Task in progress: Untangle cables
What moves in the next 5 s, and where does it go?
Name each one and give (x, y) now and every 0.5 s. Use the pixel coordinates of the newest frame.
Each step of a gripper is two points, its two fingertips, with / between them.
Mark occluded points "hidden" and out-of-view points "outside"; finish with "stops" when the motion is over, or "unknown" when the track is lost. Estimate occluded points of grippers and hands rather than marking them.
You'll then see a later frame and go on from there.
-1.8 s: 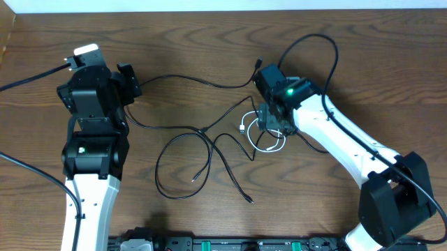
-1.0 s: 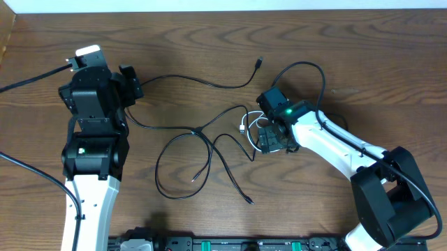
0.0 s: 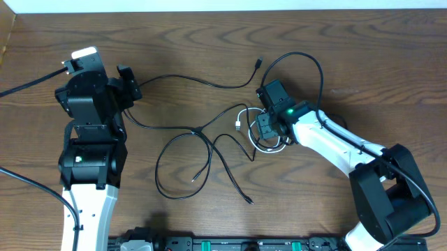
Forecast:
white cable: (263, 130) (266, 130) (270, 129) (274, 122) (294, 90) (343, 89) (398, 98) (374, 85) (241, 82) (237, 132) (207, 106)
long black cable: (241, 146) (241, 146) (241, 146) (241, 146) (242, 145) (246, 146) stops
robot's right gripper: (263, 125)/(283, 120) (268, 128)/(281, 125) (278, 138)/(278, 138) (281, 109)/(281, 109) (312, 49)/(312, 49) (412, 25)/(412, 25) outside (385, 7)/(385, 7) (257, 69)/(257, 69) (254, 108)/(254, 108) (192, 79)/(192, 79)

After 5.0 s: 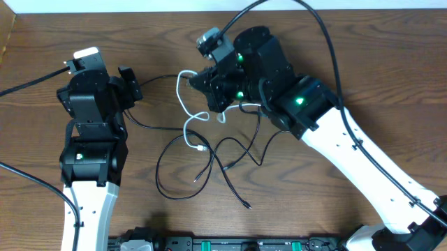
white cable: (207, 106) (286, 50) hidden hidden hidden hidden (446, 129) stops
robot's left gripper: (77, 77)/(122, 66) (77, 77)/(122, 66) (77, 77)/(122, 66) (77, 77)/(122, 66) (79, 78)/(123, 69) (81, 79)/(124, 70) (82, 79)/(126, 71) (93, 80)/(134, 75) (115, 80)/(154, 82) (117, 79)/(155, 85) (118, 79)/(156, 85)
robot's right gripper: (192, 79)/(192, 79) outside outside outside outside outside outside (337, 52)/(376, 54) (264, 106)/(299, 86) (284, 135)/(316, 118) (267, 132)/(298, 118)

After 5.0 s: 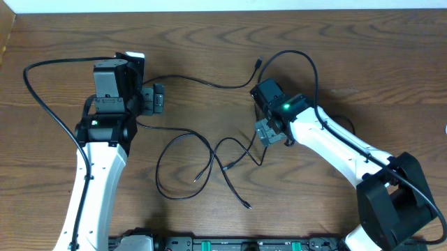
long black cable: (249, 149) (249, 148) (248, 153) (245, 155) (244, 155) (241, 154) (240, 153) (239, 153) (239, 153) (239, 153) (242, 150)
robot's right gripper: (267, 132)/(298, 118) (260, 157)/(280, 133) (259, 178)/(274, 151) (237, 150)/(255, 125) (226, 151)/(245, 127) (226, 147)/(245, 119) (241, 167)/(262, 143) (230, 165)/(250, 140) (228, 164)/(249, 139) (225, 179)/(244, 151) (245, 164)/(269, 139)

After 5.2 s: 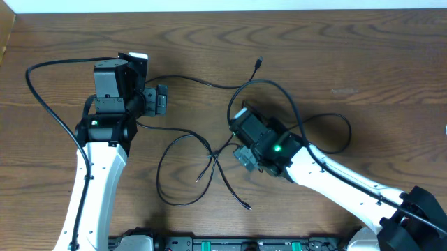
robot's right gripper: (245, 150)/(270, 127) (232, 139)/(258, 118) (238, 130)/(266, 109) (220, 112)/(248, 88) (255, 117)/(283, 98) (235, 158)/(256, 134) (233, 164)/(254, 139) (222, 154)/(242, 129) (220, 167)/(238, 141) (229, 180)/(248, 154) (232, 183)/(250, 159)

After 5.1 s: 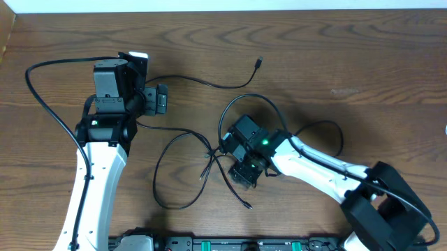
long black cable: (240, 154) (234, 143) (281, 96) hidden hidden hidden (443, 143) (442, 140) (434, 134) (428, 143) (428, 147)
shorter black cable: (193, 120) (193, 120) (199, 115) (208, 106) (213, 99) stops
robot's right gripper: (235, 178)/(246, 163) (245, 133)/(245, 133) (349, 14)/(349, 14) outside outside outside outside outside outside outside (403, 76)/(397, 110)

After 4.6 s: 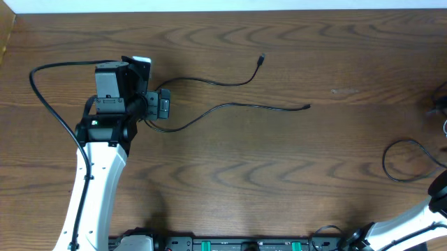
shorter black cable: (213, 99) (213, 99) (213, 99) (213, 99) (213, 99) (213, 99) (213, 99) (213, 92) (213, 83) (213, 75) hidden
robot's left gripper: (128, 84)/(165, 91) (128, 84)/(165, 91) (128, 83)/(165, 90) (157, 85)/(186, 100) (145, 45)/(178, 64) (122, 42)/(163, 59) (128, 49)/(168, 64) (138, 65)/(175, 81) (142, 69)/(179, 85) (143, 72)/(179, 86) (143, 73)/(179, 88)
robot's right gripper: (433, 113)/(444, 148) (383, 62)/(382, 94) (283, 101)/(309, 87) (246, 101)/(266, 75) (218, 113)/(230, 83) (228, 118)/(229, 89) (228, 110)/(232, 85) (217, 96)/(226, 73) (217, 90)/(222, 82) (228, 84)/(228, 84) (317, 20)/(317, 20)

